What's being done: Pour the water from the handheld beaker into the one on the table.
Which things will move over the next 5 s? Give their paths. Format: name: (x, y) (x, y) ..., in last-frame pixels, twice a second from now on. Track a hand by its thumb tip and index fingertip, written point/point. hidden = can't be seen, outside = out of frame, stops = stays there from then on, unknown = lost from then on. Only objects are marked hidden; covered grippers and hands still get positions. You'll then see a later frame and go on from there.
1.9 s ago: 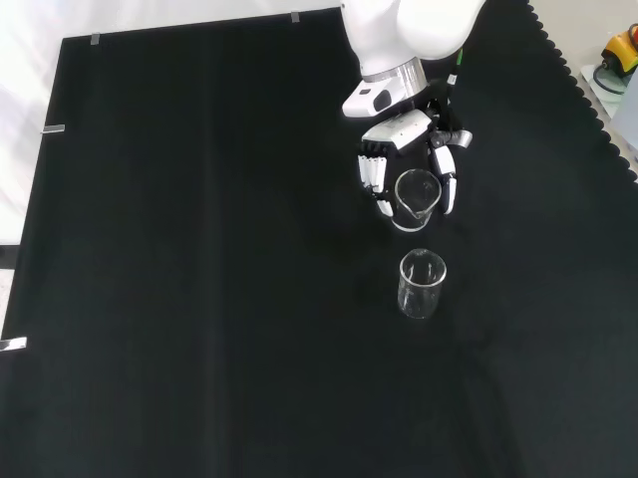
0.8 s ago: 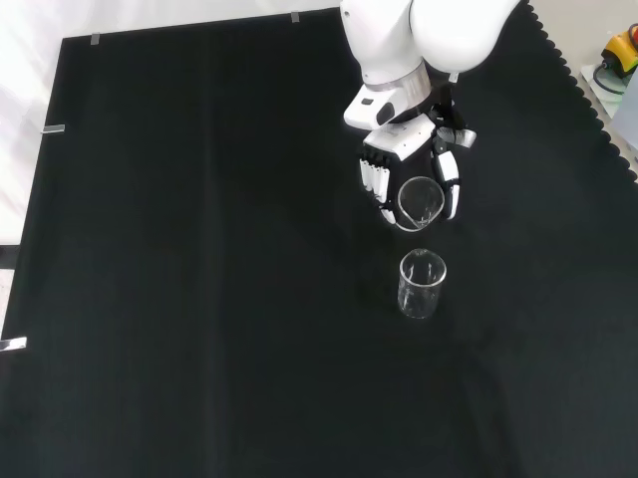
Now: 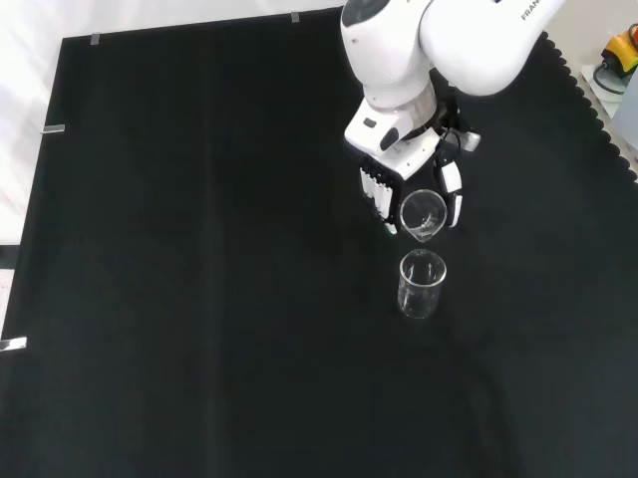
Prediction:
white five-fingered robot hand: (451, 226)/(395, 234) (456, 234)/(400, 242) (456, 234)/(400, 242) (457, 233)/(401, 241) (457, 231)/(401, 239) (457, 229)/(401, 237) (457, 233)/(401, 242) stops

